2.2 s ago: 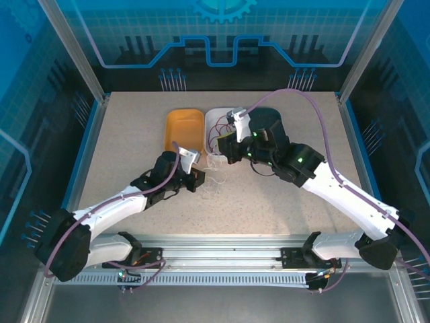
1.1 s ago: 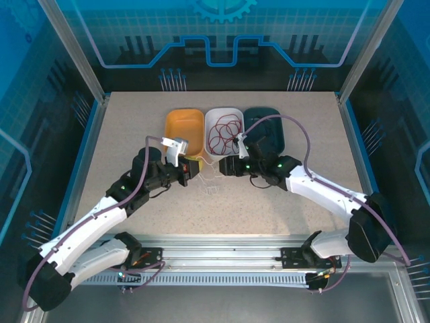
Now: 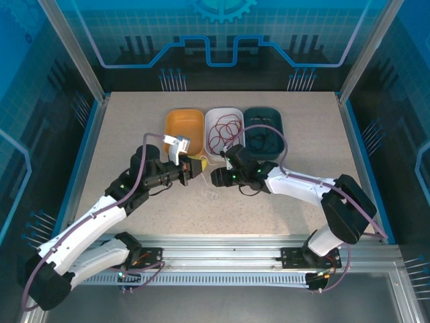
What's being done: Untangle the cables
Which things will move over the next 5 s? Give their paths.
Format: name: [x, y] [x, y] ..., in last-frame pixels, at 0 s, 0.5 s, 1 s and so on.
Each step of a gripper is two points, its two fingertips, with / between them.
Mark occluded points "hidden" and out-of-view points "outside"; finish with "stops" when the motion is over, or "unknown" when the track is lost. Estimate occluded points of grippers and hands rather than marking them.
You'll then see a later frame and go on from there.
thin white cable: [210, 172] [199, 170] [188, 167] [193, 165] [199, 165] [200, 162] [197, 153] [197, 149] [202, 147] [199, 146] [191, 146]
thin white cable: [212, 188] [200, 184] [188, 181] [195, 179] [202, 180] [203, 180] [206, 174] [211, 171] [230, 167] [223, 165] [193, 167]
thin white cable: [211, 194] [200, 189] [188, 184] [193, 182] [200, 184] [199, 195] [205, 202] [209, 205] stops
robot's left gripper: [206, 162]/[206, 162] [198, 154]/[198, 154] [187, 149]/[187, 149] [191, 149]/[191, 149] [195, 150]/[195, 150] [198, 148]/[198, 148] [188, 144]/[188, 144] [182, 138]/[182, 138] [183, 136]/[183, 136] [172, 136]/[172, 136] [162, 133]/[162, 133]
robot's right gripper: [214, 178]/[224, 176] [232, 185]/[236, 185] [242, 186]/[242, 186] [223, 183]/[233, 181] [202, 173]/[218, 167] [198, 180]/[214, 176] [221, 186]/[225, 186] [236, 185]/[238, 185] [255, 184]/[255, 184] [289, 186]/[289, 186] [291, 188]/[293, 189]

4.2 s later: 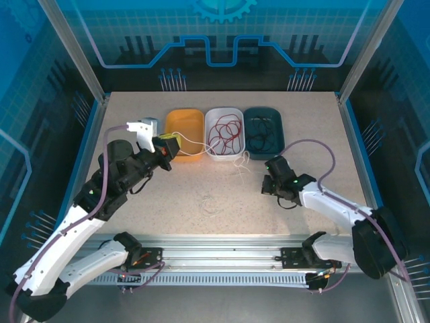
thin white cable: [204, 146] [196, 146] [187, 146] [188, 145] [194, 142] [200, 140] [178, 118] [173, 119] [184, 118] [190, 122] [195, 125]
thin white cable: [241, 164] [211, 166] [181, 168] [179, 170] [194, 173] [210, 176] [214, 184] stops
robot's left gripper: [179, 136]/[179, 136] [168, 135]/[168, 135] [168, 134]/[168, 134] [187, 136]/[187, 136] [192, 132]/[192, 132] [193, 129]/[193, 129] [160, 106]/[160, 106] [161, 96]/[161, 96] [172, 94]/[172, 94] [174, 94]/[174, 94] [177, 102]/[177, 102]
robot's right gripper: [270, 185]/[270, 185] [293, 188]/[293, 188] [284, 185]/[290, 187] [256, 176]/[268, 176] [208, 182]/[226, 172] [201, 174]/[209, 170] [224, 182]/[229, 181] [230, 175]/[243, 173] [247, 165]/[272, 163] [254, 163]/[279, 162] [253, 163]/[278, 162]

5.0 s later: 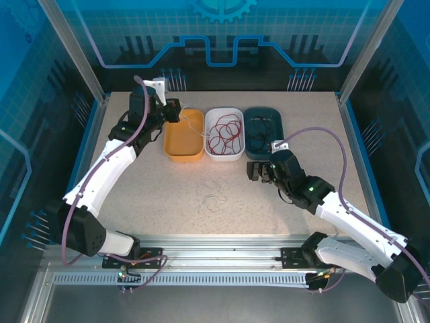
thin white cable: [195, 125] [192, 129] [189, 133] [187, 137] [190, 140] stops
robot's left gripper: [177, 102]/[177, 102] [174, 87]/[174, 87] [173, 94]/[173, 94] [179, 115]/[179, 115] [184, 130]/[187, 130] [179, 132]/[195, 131] [187, 153]/[210, 156] [197, 178]/[214, 181] [213, 178]/[222, 178] [215, 188]/[223, 188] [217, 189]/[220, 188]
robot's right gripper: [253, 163]/[278, 162] [252, 164]/[276, 162] [251, 165]/[275, 164] [254, 163]/[279, 164] [259, 161]/[282, 163] [261, 162]/[283, 164] [262, 163]/[282, 166] [267, 167]/[289, 172] [277, 173]/[300, 180] stops

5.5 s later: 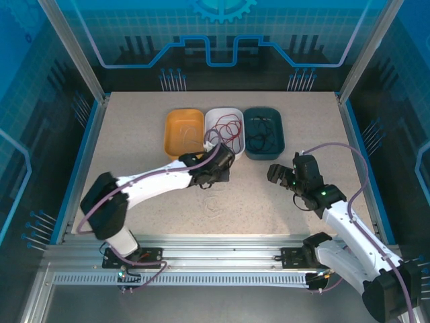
thin white cable: [216, 180] [197, 150] [186, 130] [187, 128] [187, 129] [187, 132] stops
robot's left gripper: [220, 172]/[220, 172] [205, 150]/[205, 150] [175, 121]/[175, 121] [182, 113]/[182, 113] [184, 125]/[187, 124] [178, 127]/[194, 123] [172, 124]/[195, 120] [176, 156]/[200, 158] [191, 190]/[213, 195] [197, 201]/[211, 205] [203, 200]/[203, 200]
robot's right gripper: [273, 170]/[296, 177] [267, 173]/[289, 179] [257, 172]/[280, 175] [252, 171]/[277, 174] [250, 172]/[275, 175] [248, 171]/[274, 173] [248, 170]/[273, 172] [249, 172]/[275, 173] [262, 173]/[288, 177] [263, 173]/[289, 177] [266, 171]/[292, 176]

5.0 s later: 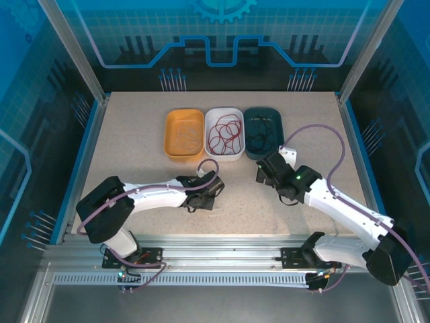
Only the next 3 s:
thin white cable: [212, 205] [192, 155] [190, 135] stops
robot's left gripper: [203, 200]/[203, 200] [183, 151]/[183, 151] [176, 126]/[182, 126] [152, 132]/[176, 130] [124, 157]/[147, 153] [136, 157]/[158, 155] [139, 149]/[161, 148]
robot's right gripper: [266, 171]/[292, 176] [267, 165]/[293, 167] [271, 158]/[298, 159] [277, 156]/[303, 155] [288, 153]/[313, 154] [286, 153]/[310, 153] [280, 149]/[302, 147]

